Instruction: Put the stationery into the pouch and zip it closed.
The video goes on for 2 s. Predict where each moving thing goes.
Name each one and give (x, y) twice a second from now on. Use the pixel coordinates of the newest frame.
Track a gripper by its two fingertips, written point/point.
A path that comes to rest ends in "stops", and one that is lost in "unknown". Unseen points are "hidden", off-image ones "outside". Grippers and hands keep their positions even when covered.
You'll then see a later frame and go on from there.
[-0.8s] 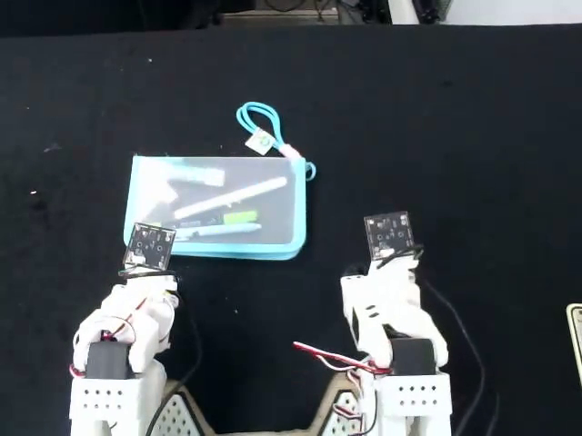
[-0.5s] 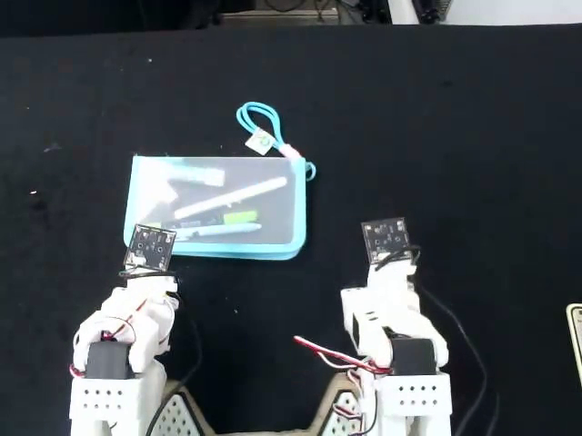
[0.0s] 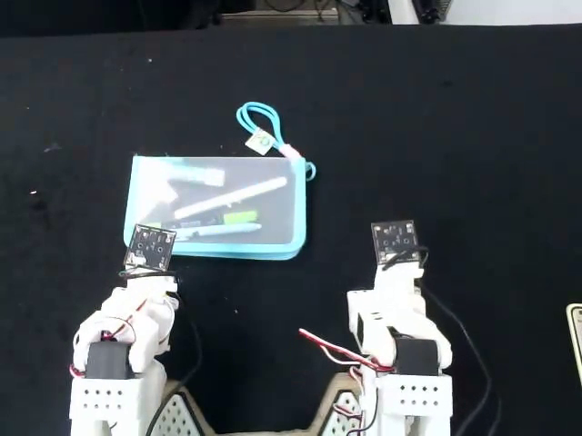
left gripper: (167, 287)/(158, 285) (167, 287)/(158, 285) (164, 286)/(155, 285) (157, 286)/(148, 284) (153, 285)/(144, 283)

